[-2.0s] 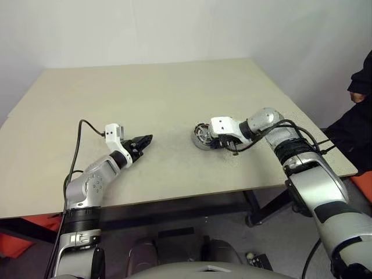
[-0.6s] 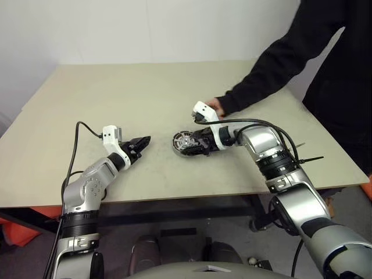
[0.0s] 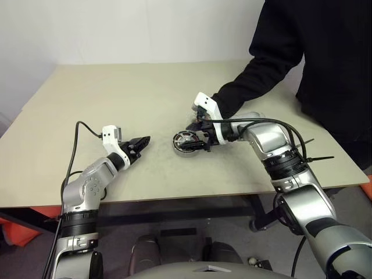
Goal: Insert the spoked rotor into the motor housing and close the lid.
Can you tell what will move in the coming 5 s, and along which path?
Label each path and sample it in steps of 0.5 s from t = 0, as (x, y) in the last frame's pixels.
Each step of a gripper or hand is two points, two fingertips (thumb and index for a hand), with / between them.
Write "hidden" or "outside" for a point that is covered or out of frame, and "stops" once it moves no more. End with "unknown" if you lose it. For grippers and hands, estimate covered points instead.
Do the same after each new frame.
round gray motor housing: (186, 144) (186, 144) (169, 131) (168, 131) (167, 131) (167, 131) (168, 130) stops
spoked metal rotor: (186, 141) (186, 141) (169, 128) (168, 128) (167, 128) (167, 128) (168, 128) stops
round gray motor lid: (201, 121) (201, 121) (187, 117) (194, 128) (193, 128) (192, 129) (192, 131) (193, 138) stops
left gripper: (151, 137)/(148, 141) (151, 136)/(148, 140) (150, 136)/(148, 139) (150, 135)/(146, 138) (148, 134)/(141, 135) stops
right gripper: (179, 146)/(186, 128) (178, 145)/(185, 127) (177, 145)/(185, 126) (180, 147)/(186, 126) (184, 151)/(191, 129) (165, 149)/(174, 130) (166, 148)/(175, 130) (168, 140)/(175, 128) (167, 139)/(175, 128) (170, 138)/(177, 128) (178, 139)/(184, 127)
human hand: (203, 127)/(195, 123) (184, 137)/(173, 148) (185, 123)/(155, 116) (227, 109)/(221, 107) (332, 111)/(345, 118) (350, 114)/(358, 123) (358, 113)/(363, 120) stops

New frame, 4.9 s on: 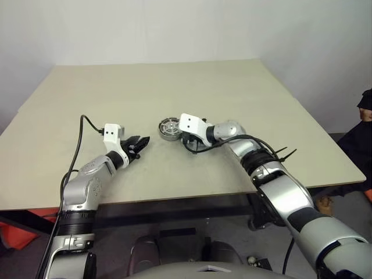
round gray motor housing: (171, 129) (169, 129) (169, 129) (169, 129) (170, 129) (173, 127) (175, 127) (174, 127) (174, 127) (178, 127) (180, 127)
spoked metal rotor: (171, 127) (169, 127) (169, 127) (169, 127) (170, 126) (173, 125) (175, 124) (174, 124) (174, 124) (178, 124) (180, 124)
round gray motor lid: (193, 140) (194, 133) (194, 133) (194, 133) (193, 136) (190, 143) (189, 147) (187, 146) (186, 146) (190, 146) (191, 145)
left gripper: (150, 137)/(141, 136) (151, 138)/(141, 137) (150, 138)/(141, 137) (150, 139)/(141, 138) (151, 139)/(141, 138) (151, 140)/(141, 139) (151, 140)/(141, 139) (151, 140)/(142, 139) (151, 140)/(142, 139) (162, 130)/(154, 122) (171, 136)/(167, 121)
right gripper: (179, 138)/(185, 127) (173, 144)/(181, 127) (167, 150)/(176, 129) (167, 149)/(176, 129) (168, 146)/(176, 128) (171, 141)/(178, 127) (173, 139)/(179, 127) (176, 141)/(181, 128) (180, 143)/(183, 129) (191, 132)/(191, 121) (209, 117)/(207, 113)
human hand: (360, 115)/(366, 121) (356, 112)/(362, 118) (355, 112)/(361, 118) (354, 112)/(361, 118) (354, 112)/(361, 117) (354, 112)/(361, 117) (354, 112)/(361, 117) (354, 111)/(360, 117) (353, 111)/(360, 117) (359, 114)/(365, 119) (362, 115)/(368, 121)

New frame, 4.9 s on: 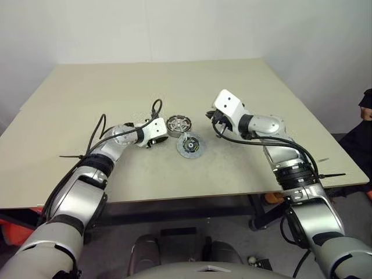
round gray motor housing: (179, 127) (181, 127) (185, 124) (185, 123) (192, 121) (206, 129) (213, 138) (209, 138) (205, 138) stops
spoked metal rotor: (179, 124) (181, 124) (185, 121) (185, 120) hidden (213, 133) (213, 136) (210, 135) (205, 135) stops
round gray motor lid: (191, 145) (192, 145) (199, 137) (200, 135) (211, 130) (230, 136) (239, 144) (237, 142) (233, 141) (231, 144) (231, 144)
left gripper: (169, 137)/(165, 122) (180, 134)/(177, 118) (188, 131)/(185, 116) (188, 130)/(186, 115) (196, 129)/(192, 113) (213, 142)/(206, 122) (214, 157)/(213, 145) (207, 137)/(204, 128) (173, 128)/(166, 124) (167, 130)/(160, 127) (163, 130)/(156, 126)
right gripper: (208, 117)/(206, 114) (214, 114)/(212, 110) (216, 112)/(213, 108) (217, 110)/(215, 106) (218, 109)/(216, 105) (221, 108)/(218, 104) (221, 108)/(219, 103) (227, 130)/(224, 116) (223, 146)/(224, 131) (217, 146)/(218, 132) (216, 146)/(217, 134)

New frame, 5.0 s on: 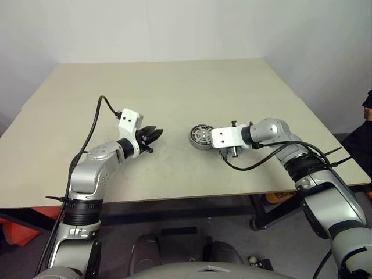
round gray motor lid: (231, 144) (230, 143) (230, 141) (229, 140) (228, 140) (228, 139) (226, 136) (224, 125) (209, 127) (199, 133) (198, 134)
right gripper: (216, 146)/(217, 134) (214, 145)/(217, 135) (212, 144)/(217, 136) (213, 141)/(223, 135) (217, 141)/(226, 145) (219, 139)/(227, 150) (214, 130)/(217, 136) (208, 118)/(213, 126) (194, 114)/(204, 119) (187, 116)/(201, 114) (188, 127)/(203, 119)
human hand: (364, 115)/(370, 120) (364, 115)/(369, 121) (363, 116)/(369, 121) (363, 116)/(369, 121) (362, 115)/(368, 121) (359, 115)/(365, 120) (354, 112)/(360, 118) (357, 111)/(363, 117) (357, 111)/(363, 117) (359, 113)/(364, 118) outside

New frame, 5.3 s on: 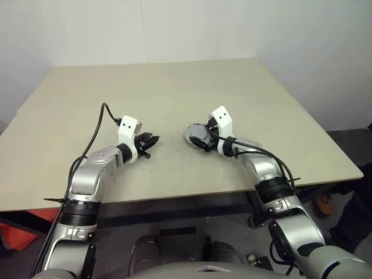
round gray motor housing: (198, 136) (198, 135) (198, 135) (199, 135) (199, 135) (199, 135) (199, 135) (199, 135) (200, 136) (203, 136) (205, 137)
round gray motor lid: (198, 134) (198, 131) (198, 131) (199, 131) (199, 131) (199, 132) (199, 133) (199, 133) (200, 133) (203, 133) (205, 134)
left gripper: (159, 136)/(152, 133) (159, 136)/(152, 133) (158, 136)/(152, 133) (158, 137)/(151, 133) (158, 137)/(151, 134) (158, 137)/(151, 134) (158, 137)/(151, 134) (183, 121)/(178, 121) (193, 131)/(190, 130) (195, 131)/(192, 130) (198, 132)/(194, 132)
right gripper: (189, 137)/(203, 126) (190, 133)/(205, 123) (191, 131)/(205, 122) (191, 133)/(206, 123) (192, 133)/(205, 123) (192, 134)/(205, 123) (192, 134)/(205, 123) (191, 135)/(204, 123) (192, 135)/(205, 123) (196, 131)/(209, 119) (204, 114)/(220, 106)

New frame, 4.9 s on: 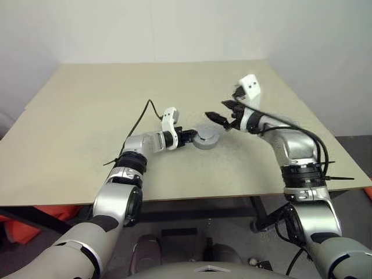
round gray motor housing: (206, 137) (204, 136) (202, 134) (198, 131) (194, 129) (191, 127) (183, 121) (171, 112) (164, 111) (155, 114) (153, 115)
round gray motor lid: (206, 134) (204, 132) (202, 131) (198, 128) (194, 125) (191, 123) (183, 116) (171, 107) (164, 106) (155, 110) (153, 110)
left gripper: (198, 132)/(194, 131) (198, 133)/(194, 134) (198, 135)/(194, 137) (196, 133)/(193, 136) (196, 130)/(192, 133) (195, 127)/(192, 130) (177, 122)/(174, 127) (149, 117)/(147, 122) (144, 106)/(142, 120) (154, 103)/(150, 116) (155, 103)/(152, 116)
right gripper: (205, 113)/(221, 102) (202, 121)/(214, 120) (199, 129)/(207, 138) (197, 128)/(203, 137) (197, 124)/(202, 133) (196, 121)/(200, 128) (190, 115)/(193, 123) (180, 106)/(184, 115) (174, 104)/(177, 115) (165, 107)/(169, 117) (164, 106)/(167, 117)

